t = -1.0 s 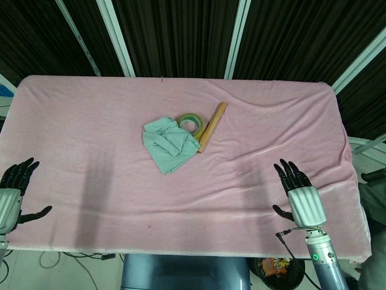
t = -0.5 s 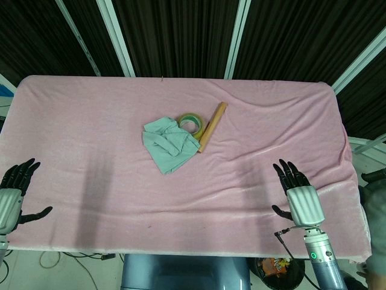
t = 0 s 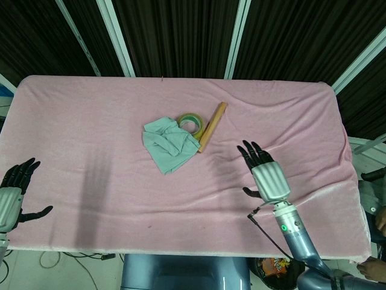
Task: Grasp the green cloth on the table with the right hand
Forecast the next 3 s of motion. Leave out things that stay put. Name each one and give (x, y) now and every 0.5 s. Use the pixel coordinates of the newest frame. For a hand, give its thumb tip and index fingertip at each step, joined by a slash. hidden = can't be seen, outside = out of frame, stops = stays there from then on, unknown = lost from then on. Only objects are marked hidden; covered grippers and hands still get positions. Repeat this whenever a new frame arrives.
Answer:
green cloth: (169, 144) (169, 144) (169, 145) (168, 146) (168, 141) (174, 146) (183, 164)
right robot hand: (244, 188)/(238, 146) (198, 167)/(186, 129) (182, 154)/(172, 123) (171, 150)/(167, 131) (168, 140)/(166, 132) (180, 145)/(179, 137) (195, 163)/(195, 153)

